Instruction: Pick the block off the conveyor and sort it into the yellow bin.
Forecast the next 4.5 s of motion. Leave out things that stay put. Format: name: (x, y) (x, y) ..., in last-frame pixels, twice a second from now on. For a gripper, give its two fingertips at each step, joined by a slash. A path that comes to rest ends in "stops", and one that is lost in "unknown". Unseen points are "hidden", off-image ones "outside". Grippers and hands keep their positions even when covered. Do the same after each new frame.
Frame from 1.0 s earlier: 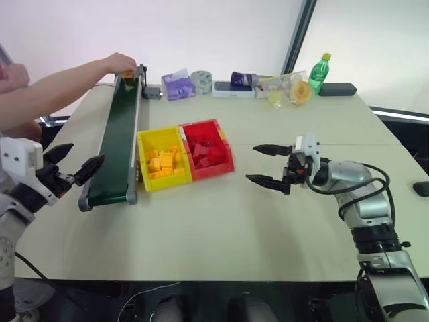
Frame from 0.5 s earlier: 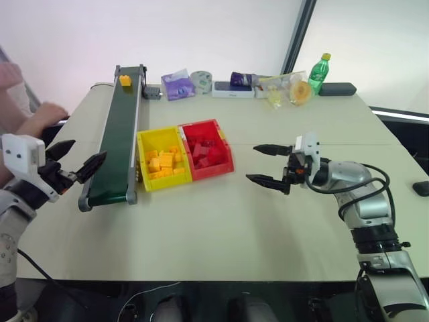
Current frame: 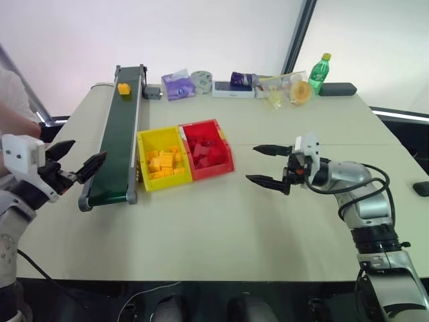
yellow toy block: (124, 89) (123, 99) (119, 109) (118, 122) (115, 137) (112, 151) (111, 158) (128, 142) (157, 146) (156, 154)
left gripper: (75, 140)/(107, 152) (66, 140)/(101, 149) (72, 142)/(106, 150) (76, 143)/(110, 146) (81, 146)/(113, 148) (91, 152)/(120, 154) (101, 154)/(123, 154) (118, 138)/(141, 138) (144, 135)/(170, 136) (143, 133)/(172, 134)

